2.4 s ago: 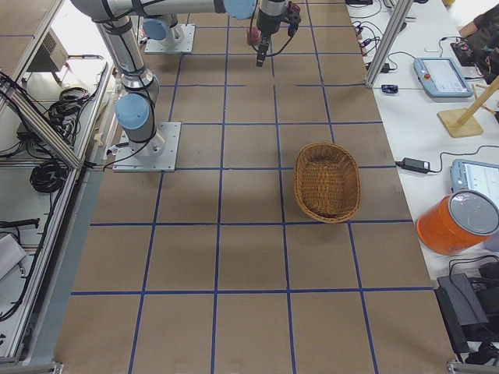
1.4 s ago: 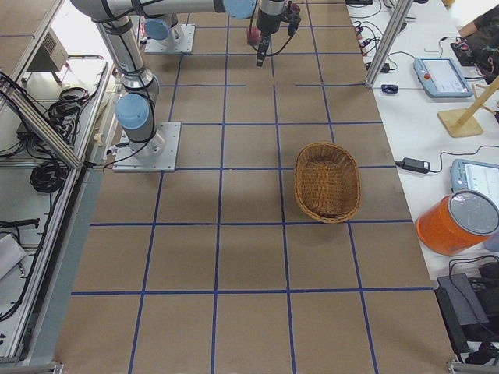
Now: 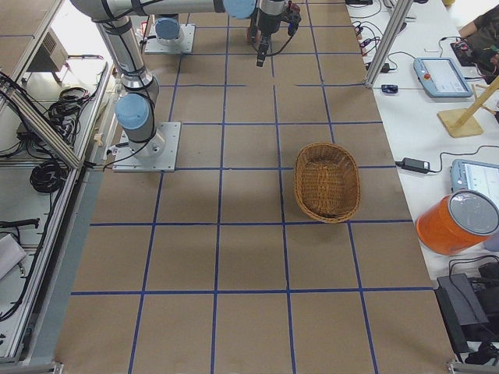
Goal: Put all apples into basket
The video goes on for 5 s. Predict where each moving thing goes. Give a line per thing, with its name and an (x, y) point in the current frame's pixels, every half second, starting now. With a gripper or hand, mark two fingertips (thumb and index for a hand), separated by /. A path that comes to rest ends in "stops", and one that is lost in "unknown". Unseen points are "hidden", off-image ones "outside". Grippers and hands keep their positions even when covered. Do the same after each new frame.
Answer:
red-yellow apple: (254, 35) (263, 38) (271, 40) (275, 49) (273, 66) (272, 82) stops
robot's left gripper: (253, 30)/(253, 39) (255, 32)/(255, 40) (269, 32)/(271, 39) (274, 58)/(280, 64) (269, 74)/(275, 81) (276, 58)/(284, 65) (272, 21)/(274, 30) outside/(260, 2) outside outside/(247, 4) (251, 5)/(248, 11)
robot's right gripper: (263, 50)/(259, 66) (263, 50)/(260, 65) (265, 49)/(261, 65) (265, 50)/(261, 65) (263, 51)/(261, 66) (262, 53)/(260, 68) (268, 58)/(266, 74) (268, 54)/(269, 69) (267, 58)/(272, 72) (269, 65)/(275, 78) (269, 72)/(274, 85)

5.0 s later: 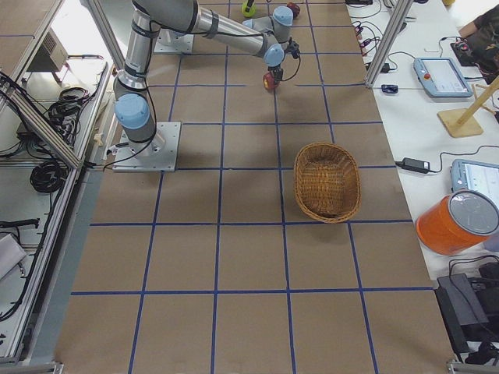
red-yellow apple: (271, 81) (271, 81) (275, 80) (282, 78) (291, 81) (310, 118) (319, 151) (327, 185) (331, 202) stops
green apple: (248, 9) (248, 8) hidden hidden hidden hidden hidden (275, 79) hidden hidden hidden
robot's left gripper: (251, 4)/(248, 11) (252, 4)/(250, 10) (258, 0)/(257, 5) (266, 6)/(266, 12) (267, 27)/(270, 34) (269, 61)/(272, 68) (270, 70)/(273, 77) (279, 44)/(285, 52) (286, 9)/(291, 16) outside/(289, 3) outside/(289, 3)
robot's right gripper: (269, 72)/(274, 85) (268, 72)/(273, 85) (267, 74)/(272, 87) (270, 76)/(274, 86) (291, 75)/(293, 87) (310, 120)/(311, 134) (320, 172)/(323, 187) (323, 194)/(327, 210) (323, 176)/(330, 195) (310, 102)/(317, 118) (287, 61)/(294, 74)

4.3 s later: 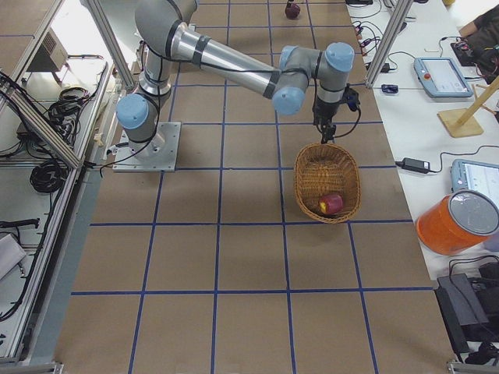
green apple: hidden hidden hidden (275, 79) (275, 79) (277, 79) (284, 78) (299, 110) (311, 153) (313, 176) (313, 186)
dark red apple: (292, 10) hidden hidden hidden hidden hidden hidden hidden (272, 73) (270, 80) (270, 83)
robot's left gripper: outside/(289, 7) outside/(289, 2) (296, 1)/(289, 7) (294, 7)/(288, 13) (292, 8)/(287, 13) (284, 15)/(283, 19) (275, 32)/(277, 38) (274, 65)/(277, 73) (270, 70)/(274, 79) (268, 42)/(273, 51) (260, 7)/(261, 16)
robot's right gripper: (317, 129)/(324, 147) (297, 74)/(304, 88) (275, 59)/(283, 71) (271, 64)/(277, 77) (273, 69)/(279, 81) (274, 74)/(280, 85) (286, 73)/(290, 83) (306, 110)/(308, 122) (314, 157)/(317, 170) (317, 173)/(320, 187) (319, 176)/(323, 194)

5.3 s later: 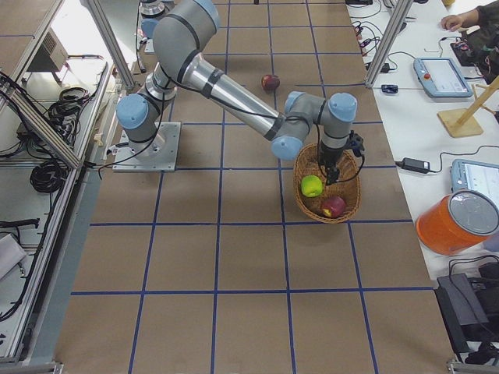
dark red apple: (270, 83) (270, 83) (270, 83) (270, 83) (270, 83) (270, 83) (271, 83) (287, 95) (305, 108) (314, 130) (318, 157)
human hand: (450, 30)/(442, 26) (448, 27)/(441, 24) (464, 48)/(457, 43) (481, 71)/(476, 66) (485, 76)/(481, 73) (485, 76)/(481, 73) (485, 76)/(480, 73) (482, 64)/(477, 62) (478, 50)/(472, 49) (472, 41)/(466, 40) (465, 34)/(459, 32)
robot's left gripper: outside/(257, 2) outside outside outside outside outside outside outside outside outside outside
robot's right gripper: (322, 163)/(328, 181) (311, 98)/(315, 114) (290, 71)/(293, 87) (278, 71)/(280, 86) (274, 69)/(276, 84) (270, 75)/(272, 90) (272, 77)/(273, 90) (288, 69)/(288, 82) (311, 101)/(312, 115) (320, 148)/(323, 163) (320, 158)/(323, 173)

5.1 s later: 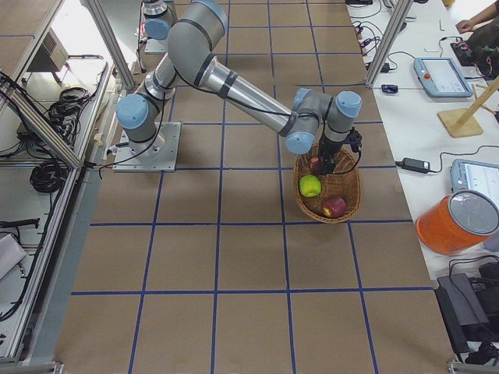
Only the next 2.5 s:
robot's right gripper: (320, 158)/(323, 174) (317, 146)/(321, 164) (297, 91)/(296, 108) (275, 48)/(272, 63) (261, 50)/(258, 65) (260, 53)/(256, 69)

